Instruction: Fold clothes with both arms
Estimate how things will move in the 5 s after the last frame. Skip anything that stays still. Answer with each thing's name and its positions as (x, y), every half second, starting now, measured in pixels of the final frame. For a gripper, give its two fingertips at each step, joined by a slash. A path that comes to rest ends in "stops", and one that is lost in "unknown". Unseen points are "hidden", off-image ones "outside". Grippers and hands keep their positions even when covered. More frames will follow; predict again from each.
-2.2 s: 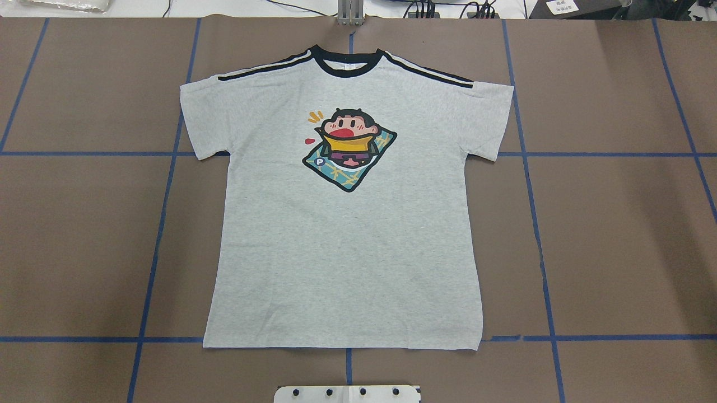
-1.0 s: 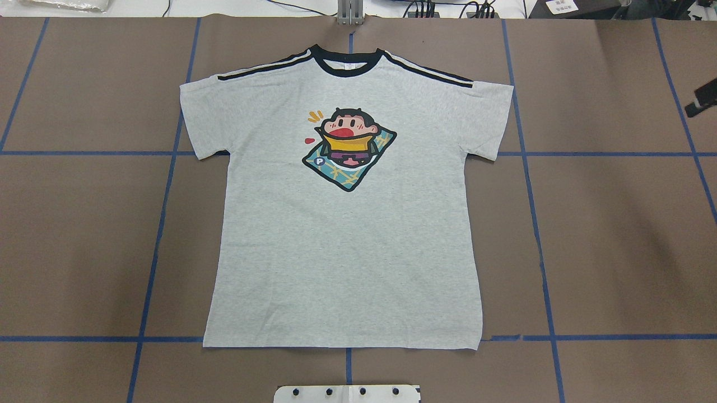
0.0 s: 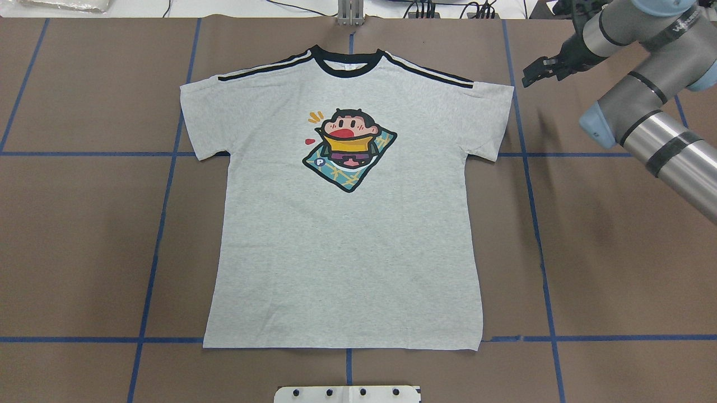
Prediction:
robot's left gripper: outside outside outside outside outside outside outside outside outside outside (101, 72)/(138, 67)
robot's right gripper: (525, 84)/(556, 78) (501, 87)/(528, 80) (500, 96)/(518, 91) (502, 95)/(507, 94) (496, 84)/(497, 84) (466, 81)/(468, 80) (430, 85)/(432, 85) (414, 83)/(417, 83) (396, 82)/(416, 79) (390, 62)/(431, 62) (448, 71)/(492, 74)

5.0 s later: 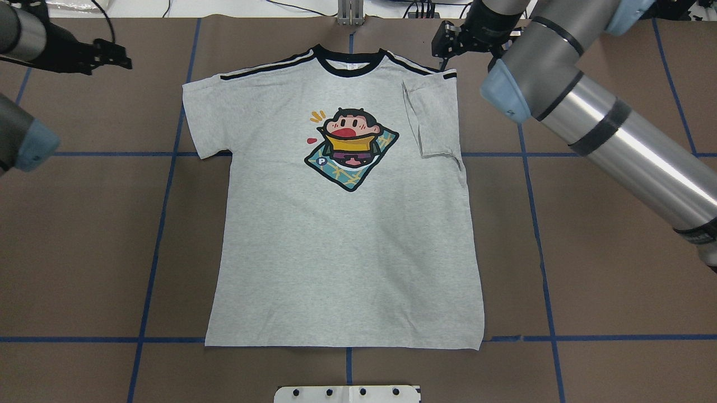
robot's left gripper: (89, 70)/(127, 66) (160, 87)/(195, 82) (171, 95)/(203, 91) (179, 95)/(201, 92) (185, 95)/(196, 93) (194, 90)/(195, 90) (209, 75)/(210, 75) (251, 61)/(253, 61) (277, 81)/(278, 81) (273, 81)/(293, 75) (238, 92)/(274, 81)
robot's right gripper: (442, 69)/(486, 72) (476, 81)/(521, 86) (475, 83)/(519, 88) (473, 83)/(517, 88) (473, 84)/(517, 89) (472, 84)/(517, 89) (473, 84)/(518, 89) (475, 85)/(520, 90) (477, 85)/(522, 90) (477, 88)/(522, 92) (471, 112)/(516, 115)

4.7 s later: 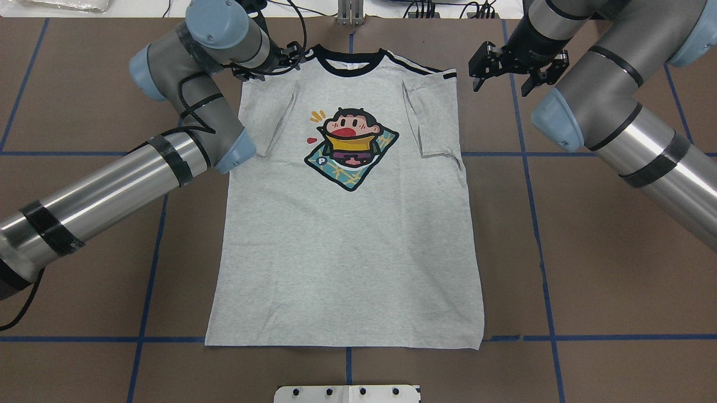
robot's left gripper: (264, 78)/(295, 69) (218, 104)/(255, 93) (150, 142)/(191, 135) (111, 166)/(155, 162) stops
robot's right gripper: (476, 90)/(520, 94) (470, 133)/(515, 136) (452, 205)/(498, 211) (447, 272)/(491, 280) (446, 326)/(490, 336) (449, 336)/(493, 346) (450, 334)/(494, 344) (452, 335)/(490, 344) (457, 337)/(483, 343) (466, 340)/(477, 342) (471, 333)/(473, 333)

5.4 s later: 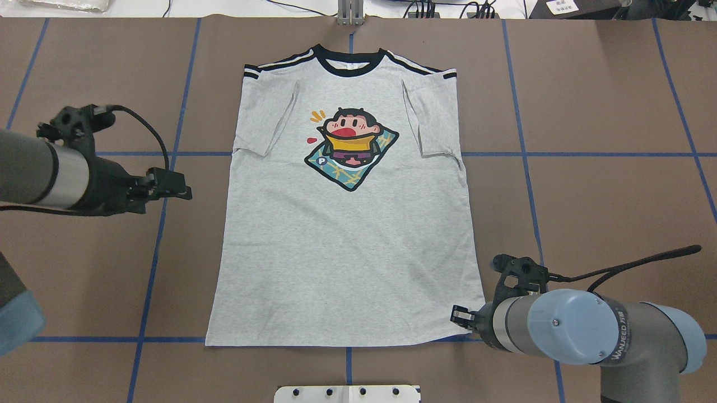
robot's left gripper: (148, 208)/(191, 196) (199, 291)/(240, 273) (197, 328)/(240, 311) (195, 339)/(235, 324) (200, 344)/(232, 333) (203, 344)/(229, 336) (213, 341)/(220, 338) (216, 338)/(218, 337) (197, 355)/(198, 355) outside (185, 367)/(187, 366)
robot's right gripper: (468, 324)/(470, 325) (465, 314)/(467, 314) (463, 312)/(465, 313) (463, 312)/(465, 313) (463, 311)/(465, 311) (463, 310)/(465, 310) (464, 309)/(465, 310) (466, 306)/(468, 306) (492, 327)/(494, 328) (511, 367)/(513, 368) (497, 317)/(500, 318)

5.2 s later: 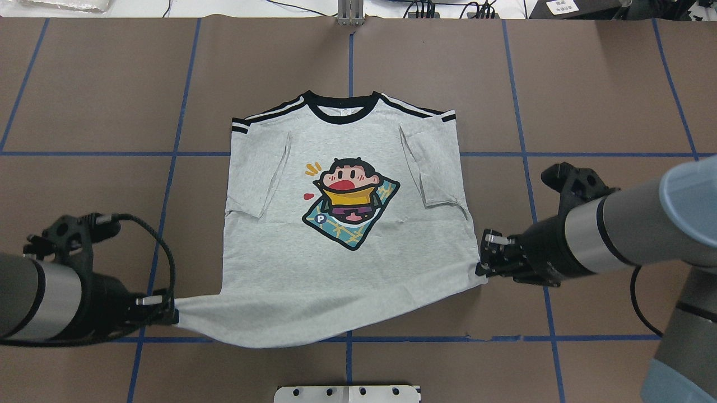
grey printed T-shirt: (342, 218) (346, 195) (343, 183) (341, 175) stops
robot's left gripper: (176, 322)/(178, 321) (178, 226)/(179, 225) (202, 154)/(203, 153) (200, 129)/(201, 128) (205, 127)/(206, 126) (211, 125)/(212, 125) (211, 127)/(215, 125) (191, 131)/(228, 116) stops
robot's right gripper: (480, 274)/(482, 275) (480, 177)/(482, 178) (463, 135)/(464, 136) (460, 123)/(461, 124) (460, 113)/(462, 114) (448, 109)/(450, 110) (442, 108)/(454, 115) (432, 109)/(468, 127) (435, 174)/(474, 188) (437, 206)/(477, 217) (441, 212)/(479, 222)

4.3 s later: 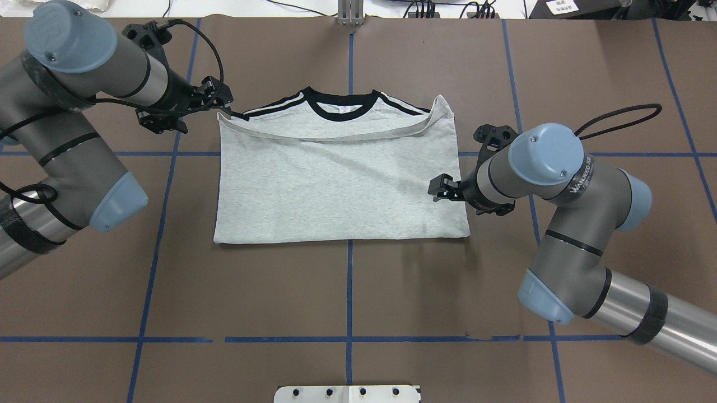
grey printed T-shirt: (342, 171) (342, 171) (342, 171) (342, 171) (342, 171) (360, 175) (389, 182) (431, 209) (471, 254) (485, 281) (486, 288)
robot's left gripper: (188, 128)/(228, 111) (189, 127)/(230, 110) (188, 129)/(228, 112) (187, 129)/(227, 112) (188, 129)/(228, 112) (190, 127)/(231, 110) (195, 127)/(236, 110) (200, 133)/(240, 116) (202, 135)/(243, 119) (203, 135)/(244, 119) (207, 140)/(249, 124)
robot's right gripper: (437, 197)/(476, 209) (439, 209)/(478, 219) (441, 215)/(476, 224) (443, 219)/(473, 226) (453, 222)/(462, 224) (472, 203)/(473, 203) (521, 201)/(522, 202) (563, 266)/(564, 266) (603, 350)/(604, 351) outside (578, 397)/outside

